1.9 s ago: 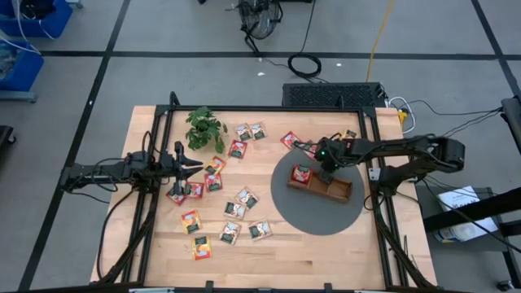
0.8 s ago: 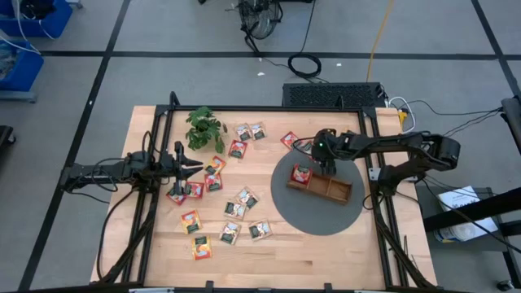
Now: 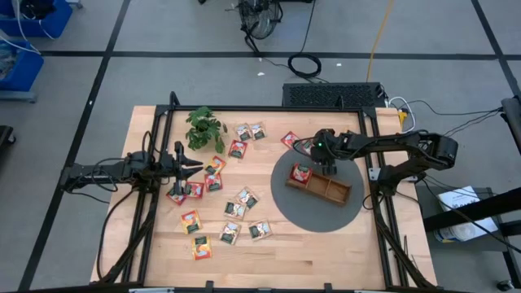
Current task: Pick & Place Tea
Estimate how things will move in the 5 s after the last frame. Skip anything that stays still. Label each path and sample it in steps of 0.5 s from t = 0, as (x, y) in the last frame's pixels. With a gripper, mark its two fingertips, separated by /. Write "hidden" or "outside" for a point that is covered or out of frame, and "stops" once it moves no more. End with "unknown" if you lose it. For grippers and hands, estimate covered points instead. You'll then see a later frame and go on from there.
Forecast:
red tea packet: (309, 146) (310, 146) (310, 146) (310, 146) (311, 146) (311, 146) (311, 147) (310, 147) (309, 143) (301, 151) (297, 161)
robot's right gripper: (318, 156)/(318, 150) (318, 153)/(318, 152) (316, 145)/(316, 145) (307, 147)/(312, 139) (308, 152)/(313, 141) (307, 157)/(311, 147) (309, 154)/(310, 151) (309, 151)/(309, 151) (307, 143)/(307, 143) (299, 159)/(299, 159) (299, 177)/(299, 177)

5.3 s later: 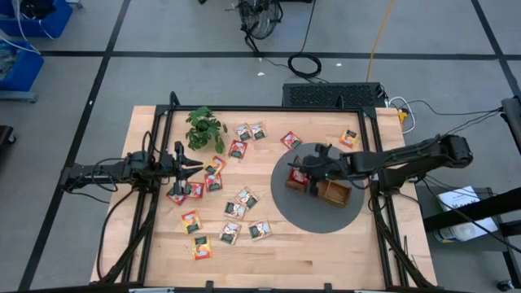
red tea packet: (297, 164) (298, 168) (297, 171) (296, 172) stops
robot's right gripper: (298, 170)/(298, 170) (299, 174)/(299, 174) (299, 175)/(299, 175) (299, 181)/(299, 179) (298, 181)/(299, 172) (296, 162)/(299, 154) (294, 132)/(298, 125) (291, 134)/(294, 128) (291, 139)/(294, 134) (293, 140)/(296, 135) (297, 142)/(300, 138)

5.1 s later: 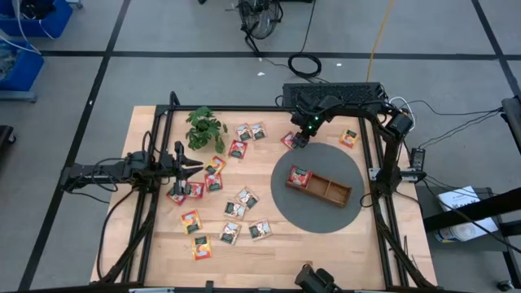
robot's right gripper: (297, 144)/(301, 139) (295, 146)/(299, 142) (295, 147)/(298, 144) (290, 146)/(293, 144) (291, 148)/(291, 141) (282, 154)/(281, 144) (282, 155)/(280, 145) (287, 149)/(286, 139) (293, 144)/(291, 134) (288, 147)/(290, 138) (284, 142)/(289, 136)

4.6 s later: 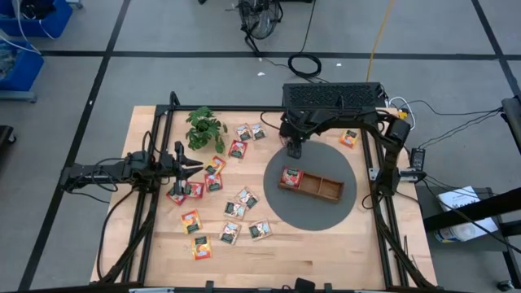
robot's right gripper: (288, 147)/(290, 139) (282, 140)/(288, 134) (283, 143)/(289, 138) (286, 143)/(288, 140) (284, 136)/(285, 135) (268, 140)/(274, 134) (275, 144)/(282, 137) (279, 149)/(285, 142) (282, 149)/(286, 144) (276, 145)/(284, 138) (283, 145)/(290, 137)

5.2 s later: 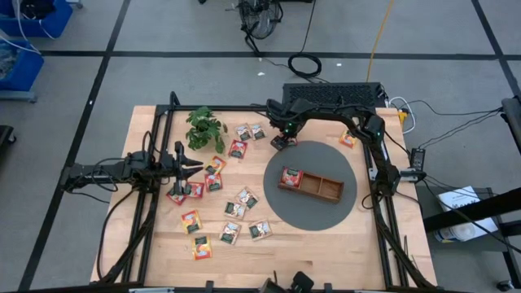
red tea packet: (287, 138) (290, 138) (291, 137) (291, 134) (291, 130) (292, 138) (294, 163) (300, 168) (296, 170) (292, 174) (289, 174)
robot's right gripper: (283, 144)/(291, 136) (292, 150)/(298, 141) (293, 147)/(296, 143) (294, 145)/(294, 145) (290, 137)/(290, 137) (301, 157)/(301, 157) (293, 168)/(293, 168) (300, 173)/(300, 173) (295, 175)/(294, 175) (297, 178)/(292, 174) (285, 177)/(284, 170)

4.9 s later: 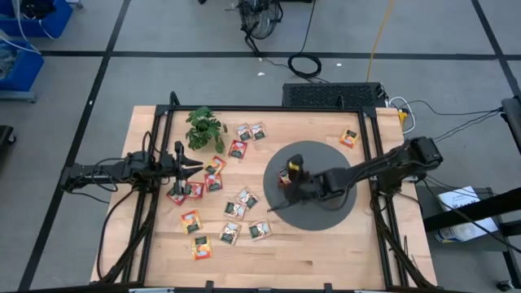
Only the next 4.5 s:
robot's right gripper: (288, 174)/(286, 168) (287, 190)/(285, 183) (286, 182)/(285, 175) (287, 183)/(286, 177) (290, 185)/(290, 185) (292, 188)/(292, 188) (289, 185)/(289, 185) (290, 182)/(290, 182) (288, 177)/(288, 177) (287, 177)/(287, 177)

